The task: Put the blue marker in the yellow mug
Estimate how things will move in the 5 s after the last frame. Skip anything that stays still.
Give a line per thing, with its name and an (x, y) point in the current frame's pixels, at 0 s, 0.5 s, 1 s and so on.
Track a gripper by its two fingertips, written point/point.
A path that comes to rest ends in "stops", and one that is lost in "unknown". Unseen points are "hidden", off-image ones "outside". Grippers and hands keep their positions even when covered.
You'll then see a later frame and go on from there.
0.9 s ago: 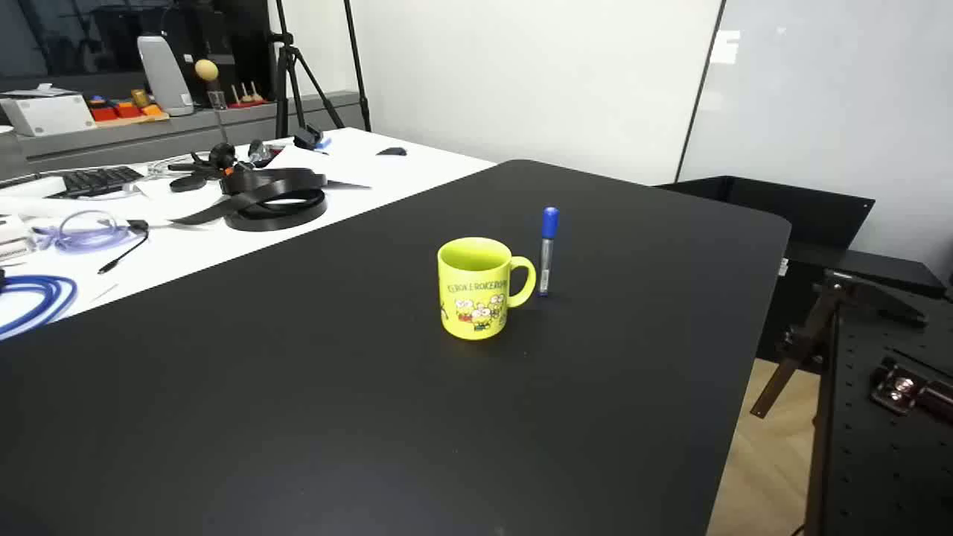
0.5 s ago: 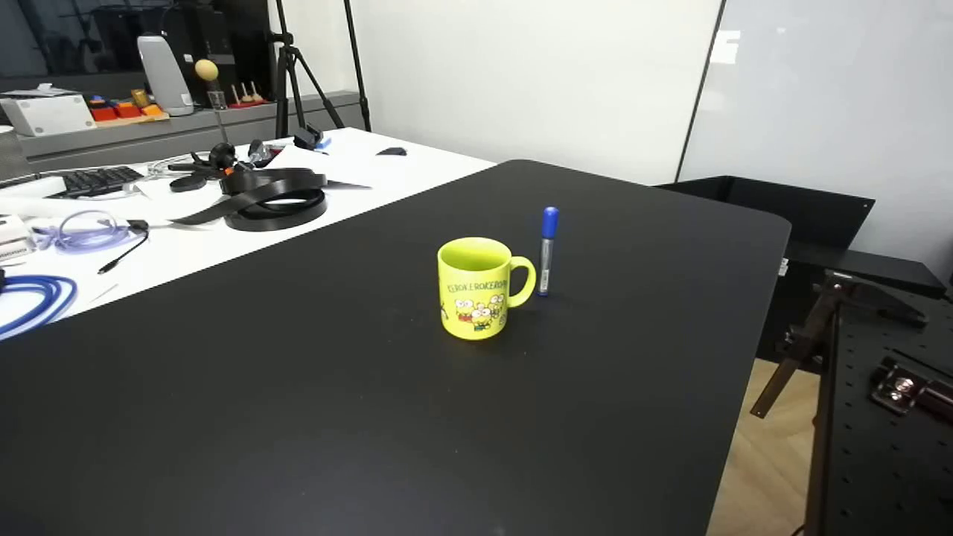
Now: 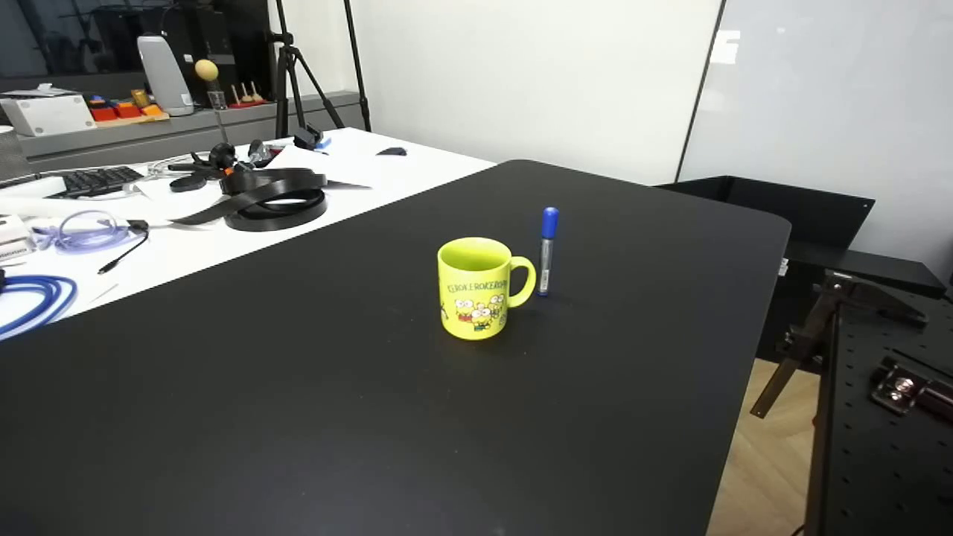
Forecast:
blue marker: (546, 252) (546, 252) (546, 252) (546, 252) (546, 252) (546, 252) (546, 252) (547, 252) (540, 242) (509, 205) (479, 169)
gripper: outside (622, 52)/(580, 54) (606, 143)/(561, 156) (612, 188)/(567, 206) (615, 212)/(571, 233) (607, 218)/(564, 238) (590, 213)/(547, 233) (578, 220)/(545, 236) (562, 229)/(552, 234) (542, 208)/(532, 212) (494, 145)/(483, 147)

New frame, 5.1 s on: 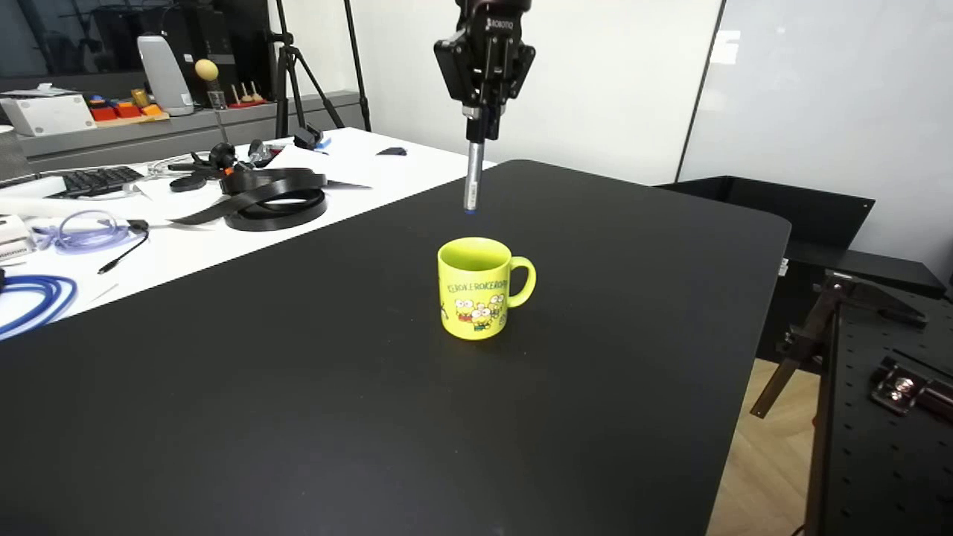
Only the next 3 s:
blue marker: (475, 164) (456, 165) (470, 198) (483, 230) (485, 250) (484, 268) (482, 277)
gripper: (487, 138)/(476, 140) (464, 132)/(452, 133) (484, 168)/(473, 171) (497, 202)/(487, 206) (504, 222)/(493, 227) (516, 215)/(483, 230) (542, 207)/(496, 226)

